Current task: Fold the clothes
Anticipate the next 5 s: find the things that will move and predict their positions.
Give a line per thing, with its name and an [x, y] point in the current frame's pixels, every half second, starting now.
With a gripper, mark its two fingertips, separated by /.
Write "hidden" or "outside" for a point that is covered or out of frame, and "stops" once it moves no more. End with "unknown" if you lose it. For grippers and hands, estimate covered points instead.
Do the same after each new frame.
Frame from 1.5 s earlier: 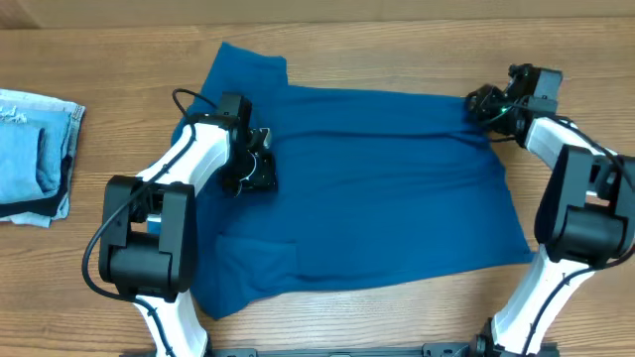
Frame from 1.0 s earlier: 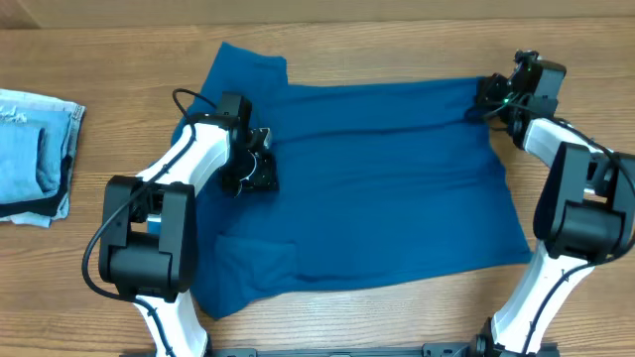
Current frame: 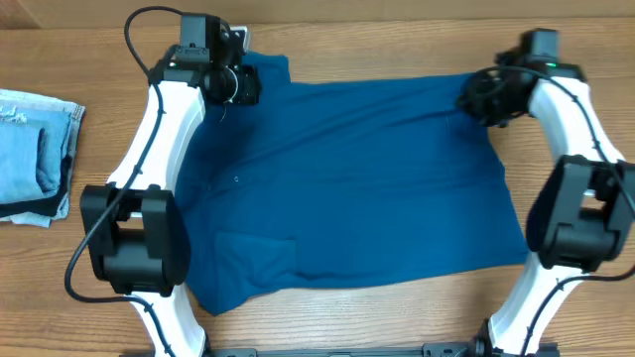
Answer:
blue shirt: [331, 180] [331, 180] [331, 180] [331, 180] [325, 171] [318, 161] [312, 152] [320, 154] [329, 156] [337, 159] [337, 159]
robot's left gripper: [250, 89]/[260, 88] [263, 114]/[267, 114] [237, 97]/[243, 96] [194, 69]/[206, 67] [279, 113]/[289, 114] [284, 107]/[293, 108] [239, 81]/[249, 79] [212, 50]/[234, 46] [263, 73]/[281, 75] [139, 25]/[191, 30] [141, 162]/[185, 157]
robot's right gripper: [455, 104]/[463, 109] [431, 137]/[439, 141] [445, 172]/[451, 174] [454, 129]/[474, 137] [431, 126]/[446, 131] [416, 133]/[431, 136] [418, 161]/[442, 167] [427, 177]/[428, 177] [496, 189]/[496, 189] [495, 161]/[514, 176] [450, 151]/[476, 163]

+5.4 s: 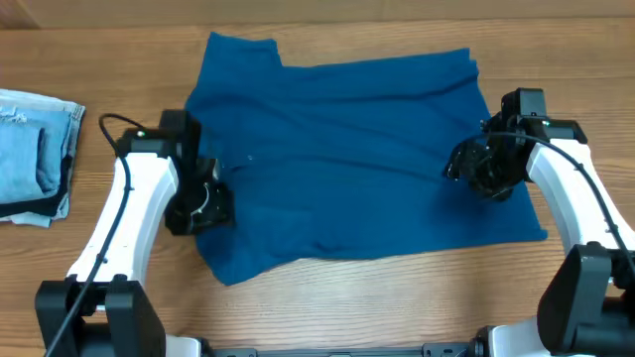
blue shirt: [337, 159] [337, 159] [337, 159] [337, 159] [337, 159] [337, 159] [337, 159] [337, 158] [337, 155] [334, 146] [333, 145]
robot's left gripper: [204, 234]/[234, 228] [223, 227]/[251, 219] [226, 210]/[250, 204] [238, 214]/[250, 212] [237, 211]/[244, 210] [225, 179]/[247, 176] [239, 219]/[254, 216] [241, 210]/[247, 209] [241, 180]/[241, 179] [224, 139]/[232, 139] [192, 174]/[214, 171]

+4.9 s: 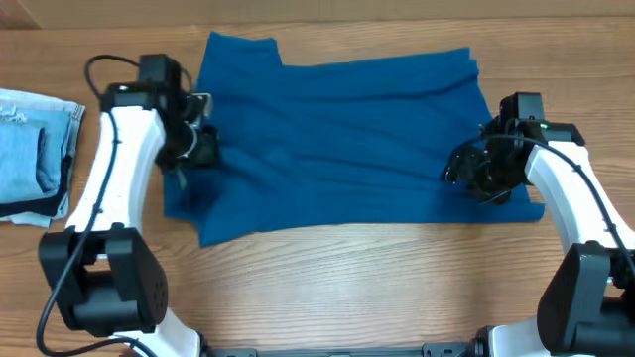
robot's left gripper: [197, 165]/[219, 164] [202, 201]/[224, 196] [213, 228]/[229, 221] [189, 207]/[214, 196] [204, 206]/[226, 198] [220, 209]/[235, 204] [210, 221]/[210, 221] [198, 221]/[198, 221] stops
robot's right gripper: [441, 179]/[470, 193] [511, 177]/[533, 204] [515, 173]/[538, 202] [516, 170]/[539, 200] [517, 170]/[539, 199] [517, 170]/[539, 199] [517, 172]/[538, 198] [499, 198]/[524, 221] [499, 220]/[524, 238] [497, 218]/[517, 237] [507, 220]/[526, 241]

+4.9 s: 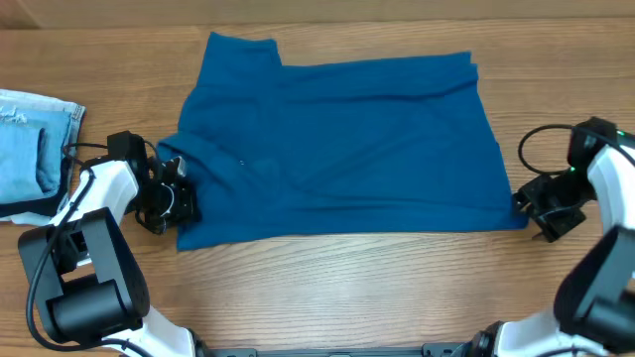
robot's left gripper: [200, 219]/[200, 218] [200, 217]/[200, 217] [202, 214]/[202, 214] [202, 214]/[202, 214] [202, 213]/[202, 213] [202, 213]/[203, 213] [202, 213]/[203, 213] [202, 210]/[203, 210] [202, 210]/[203, 210] [189, 172]/[196, 170] [252, 141]/[279, 150]
robot's right gripper: [513, 214]/[533, 237] [495, 207]/[517, 234] [509, 179]/[535, 217] [516, 203]/[535, 226] [509, 213]/[526, 235] [514, 225]/[514, 225] [515, 189]/[515, 189] [519, 166]/[519, 166] [499, 143]/[518, 173] [485, 144]/[507, 170] [481, 144]/[504, 172]

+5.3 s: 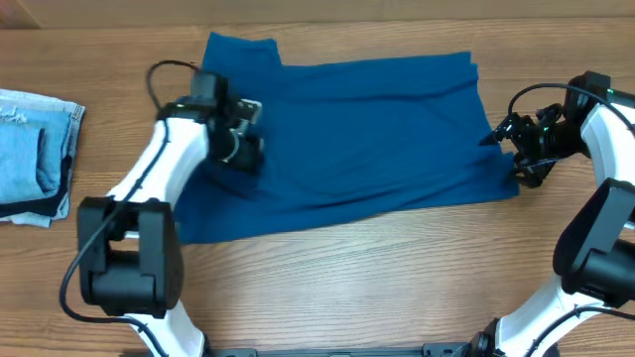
blue shirt: [324, 143] [324, 143] [324, 143] [324, 143] [325, 143] [326, 143] [328, 144] [331, 145] [337, 146] [338, 148] [330, 151]
robot's left gripper: [238, 158]/[262, 162] [268, 166]/[285, 173] [267, 155]/[279, 160] [263, 151]/[284, 161] [268, 144]/[272, 146] [243, 130]/[261, 138] [233, 132]/[252, 139] [235, 140]/[253, 147] [237, 186]/[251, 187] [231, 201]/[245, 199] [204, 204]/[216, 202]
robot's right gripper: [480, 145]/[503, 174] [480, 145]/[503, 174] [480, 145]/[503, 175] [480, 146]/[503, 175] [479, 146]/[503, 176] [484, 149]/[510, 178] [494, 183]/[495, 183] [511, 203]/[512, 204] [509, 203]/[511, 205] [517, 202]/[519, 204] [534, 167]/[541, 176]

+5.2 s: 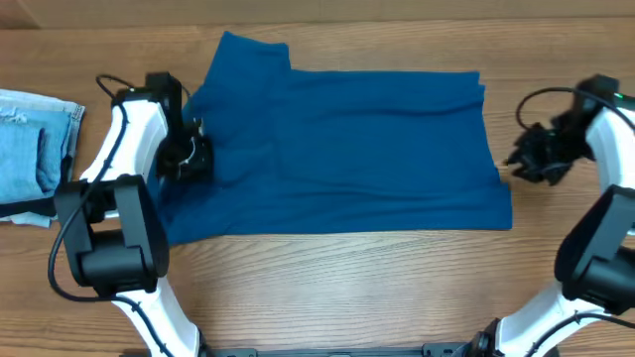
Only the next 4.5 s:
robot's left gripper: [198, 181]/[213, 178] [239, 149]/[258, 151] [221, 39]/[258, 40] [214, 44]/[246, 36] [183, 50]/[211, 38] [214, 71]/[238, 64] [224, 76]/[230, 74] [215, 81]/[217, 81] [198, 56]/[223, 53] [210, 60]/[230, 56]
robot's right gripper: [501, 163]/[508, 171] [456, 146]/[470, 156] [459, 65]/[491, 76] [462, 76]/[491, 88] [448, 97]/[473, 113] [446, 101]/[471, 118] [446, 102]/[471, 119] [446, 104]/[470, 121] [443, 106]/[467, 125] [442, 108]/[466, 127]

